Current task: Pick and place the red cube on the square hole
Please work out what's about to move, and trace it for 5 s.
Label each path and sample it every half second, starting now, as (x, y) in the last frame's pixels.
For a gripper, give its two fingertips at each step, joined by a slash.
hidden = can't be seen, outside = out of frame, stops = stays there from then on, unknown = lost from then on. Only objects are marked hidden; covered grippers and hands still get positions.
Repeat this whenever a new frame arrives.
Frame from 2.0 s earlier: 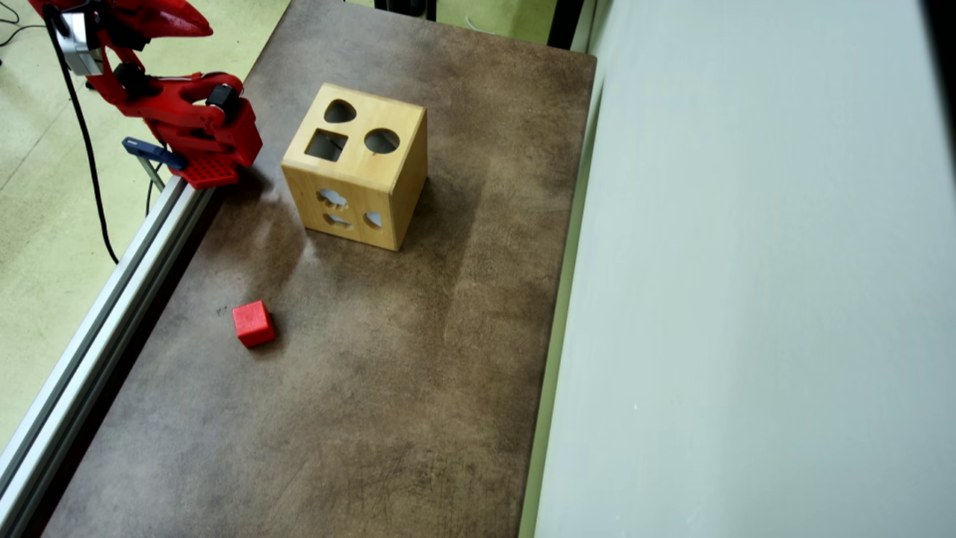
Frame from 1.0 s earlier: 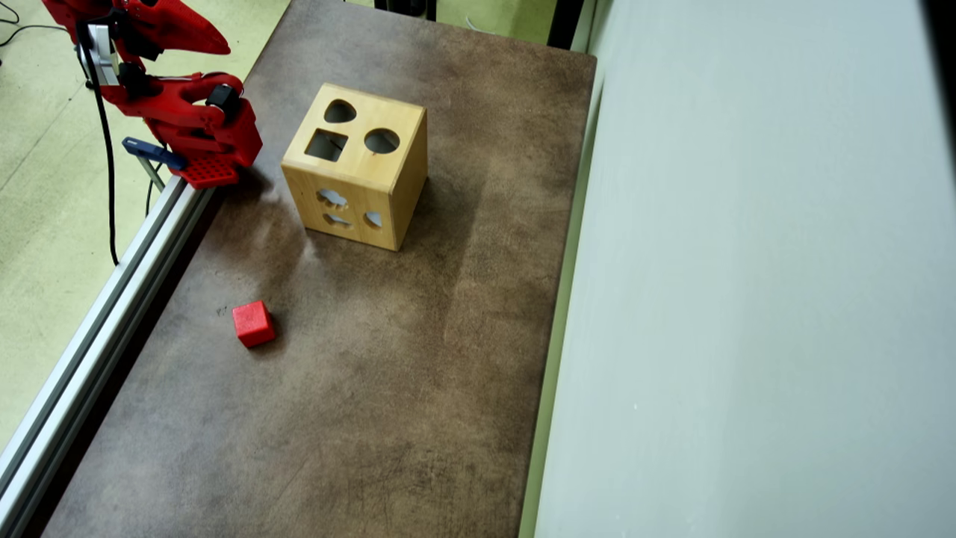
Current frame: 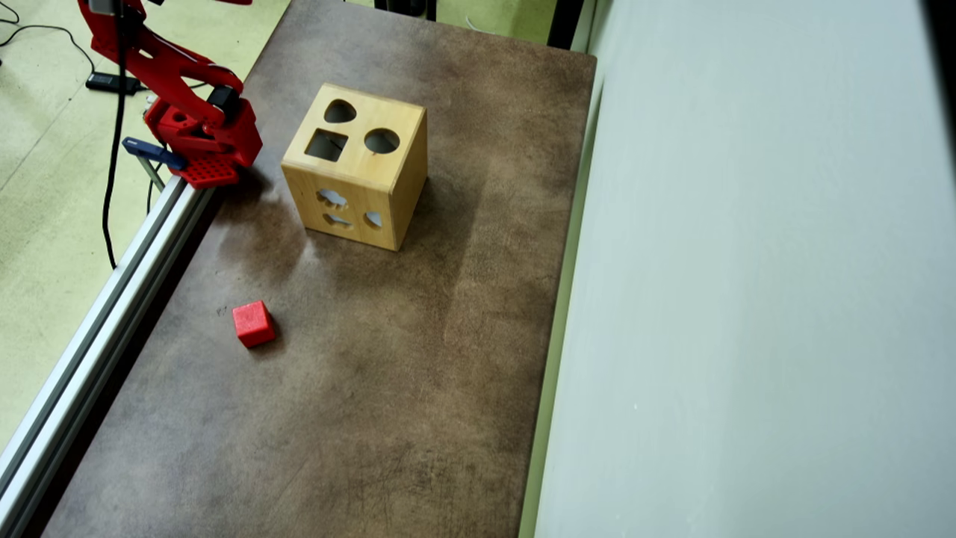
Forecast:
gripper: (262, 10)/(263, 9) (267, 17)/(268, 17) (258, 88)/(258, 87) (266, 164)/(267, 164) (235, 221)/(236, 221) (218, 244)/(218, 244) (199, 267)/(201, 268) (186, 267)/(215, 312) (201, 281)/(234, 330) (221, 279)/(245, 333) (230, 281)/(255, 335)

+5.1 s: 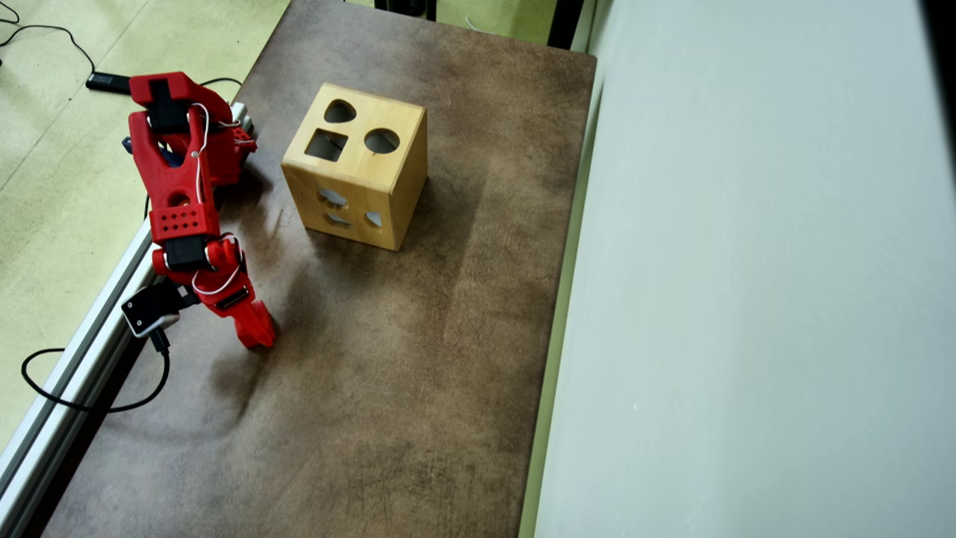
red cube: (254, 324) (254, 324) (254, 324) (254, 324) (254, 324) (254, 324) (251, 315) (251, 315) (257, 286) (307, 194) (333, 142)
gripper: (230, 281)/(256, 335) (235, 298)/(260, 352) (235, 298)/(260, 351) (236, 298)/(252, 354) (236, 298)/(252, 354) (236, 300)/(246, 336) (236, 300)/(242, 323) (236, 299)/(242, 320) (232, 293)/(237, 312) (282, 184)/(292, 184) (321, 120)/(340, 117)

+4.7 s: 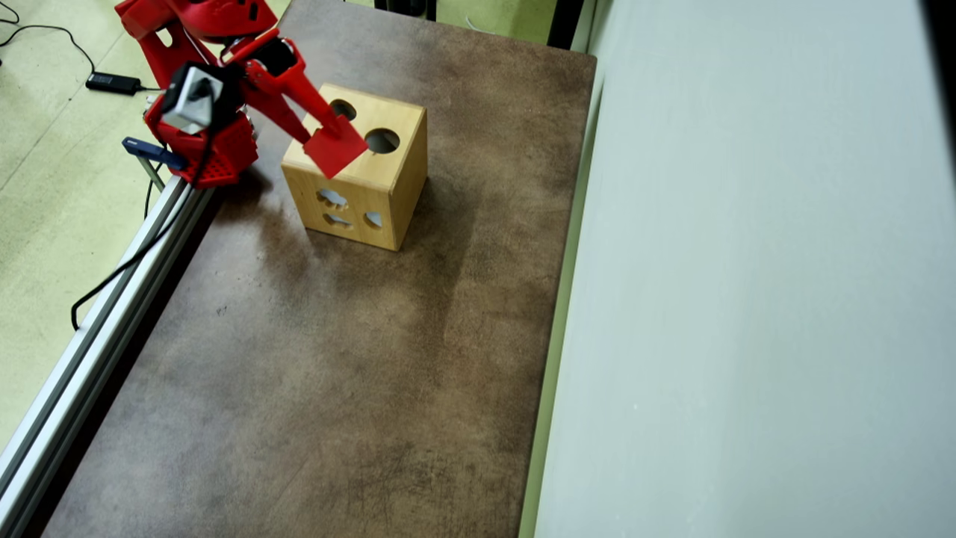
red cube: (335, 146) (332, 139) (330, 133) (328, 133) (326, 133) (324, 135) (324, 136) (322, 130) stops
gripper: (311, 151)/(324, 147) (318, 112)/(338, 109) (306, 132)/(328, 135) (308, 122)/(329, 125) (304, 126)/(325, 130) (302, 128)/(323, 133) (302, 128)/(323, 133) (300, 123)/(321, 126) stops

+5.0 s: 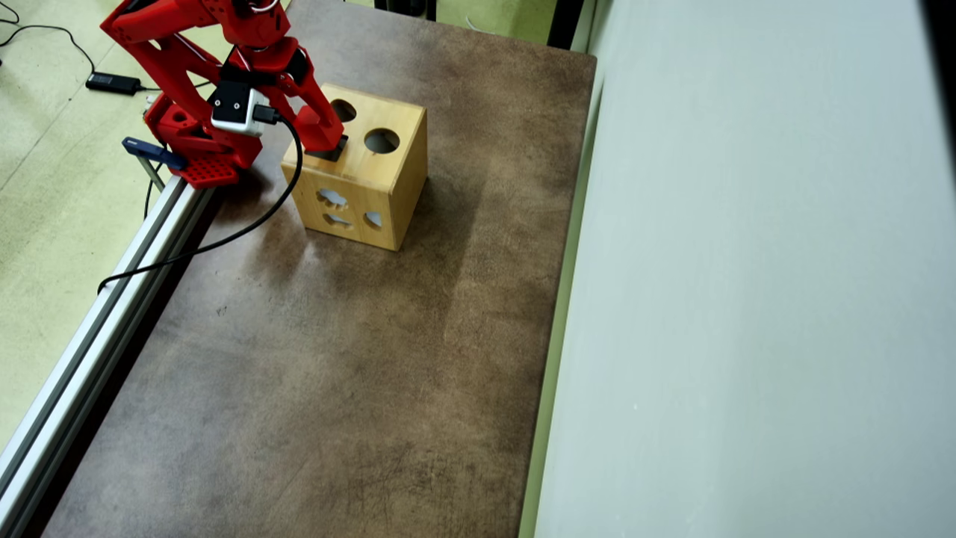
gripper: (296, 123)/(316, 126) (296, 124)/(317, 128) (296, 124)/(317, 128) (296, 124)/(317, 128) (296, 124)/(319, 128) (287, 111)/(372, 126) (298, 113)/(383, 122) (306, 131)/(391, 144) (299, 107)/(378, 95) (258, 62)/outside (214, 17)/outside

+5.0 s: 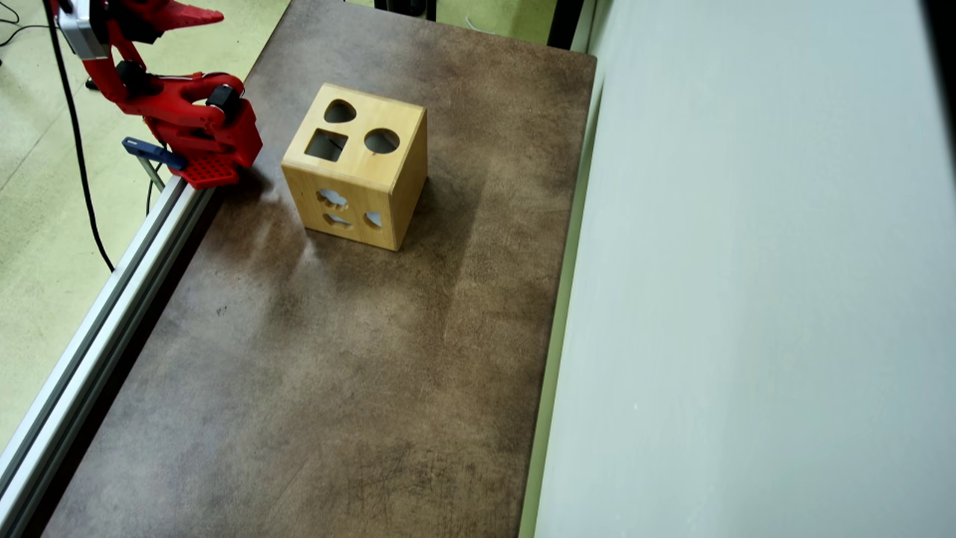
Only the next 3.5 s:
gripper: (214, 17)/outside (210, 1)/outside (215, 24)/(215, 24) (217, 34)/(217, 34) stops

